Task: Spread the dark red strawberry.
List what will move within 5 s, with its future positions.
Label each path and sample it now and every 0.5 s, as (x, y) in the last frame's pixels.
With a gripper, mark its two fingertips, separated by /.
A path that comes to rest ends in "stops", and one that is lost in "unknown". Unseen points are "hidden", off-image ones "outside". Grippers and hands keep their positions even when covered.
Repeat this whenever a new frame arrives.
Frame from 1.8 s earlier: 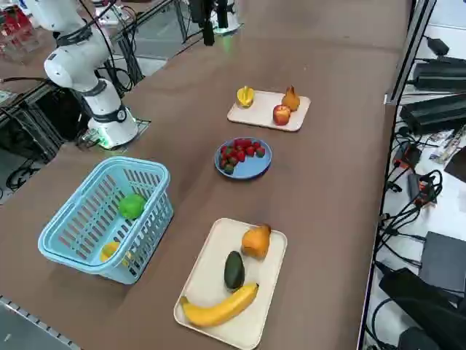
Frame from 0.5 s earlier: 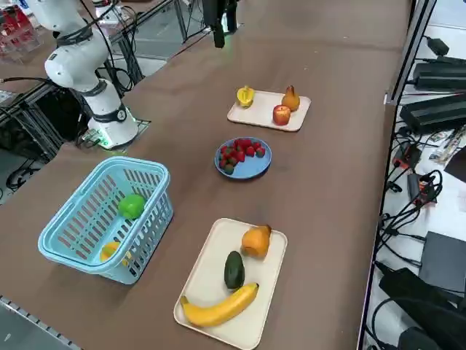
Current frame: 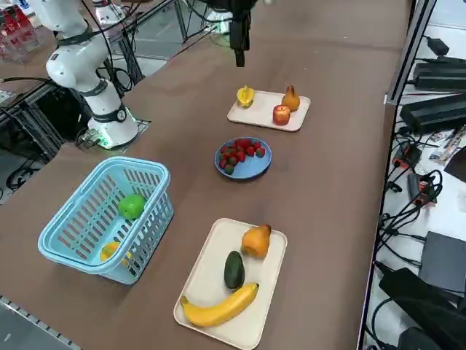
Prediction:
dark red strawberry: (247, 143) (247, 143) (247, 143) (247, 143) (247, 143) (247, 143) (247, 143) (248, 143) (249, 143) (247, 154) (244, 166)
gripper: (241, 68)/(246, 52) (255, 95)/(247, 80) (262, 125)/(245, 113) (258, 132)/(238, 122) (258, 140)/(240, 132) (257, 144)/(241, 136) (254, 145)/(241, 139) (253, 146)/(241, 140) (254, 144)/(246, 140) (260, 132)/(252, 128) (253, 159)/(248, 156)

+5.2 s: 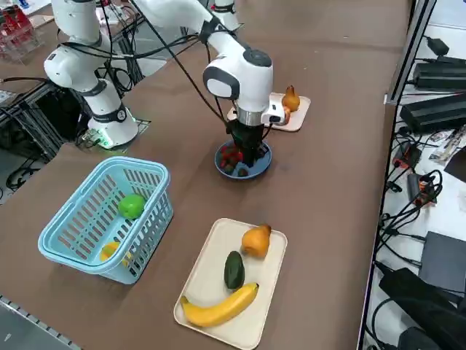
gripper: (248, 165)/(248, 164) (257, 165)/(243, 156) (253, 146)/(236, 131) (239, 150)/(226, 134) (235, 153)/(223, 140) (232, 156)/(222, 143) (233, 158)/(223, 147) (233, 159)/(224, 148) (232, 158)/(226, 151) (232, 157)/(227, 151) (236, 149)/(231, 144)

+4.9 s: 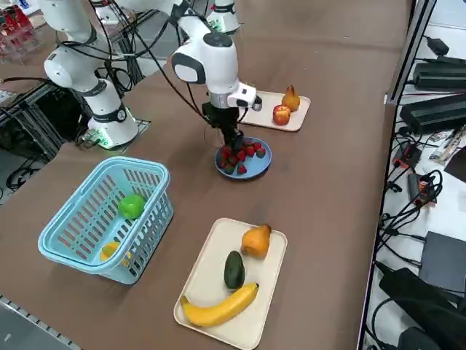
dark red strawberry with green cap: (232, 147) (241, 153) (250, 159) (259, 166) stops
gripper: (235, 152)/(229, 146) (247, 149)/(242, 143) (259, 158)/(254, 152) (272, 152)/(258, 138) (277, 115)/(266, 99) (262, 79)/(261, 61) (237, 47)/(245, 29) (211, 47)/(224, 29) stops

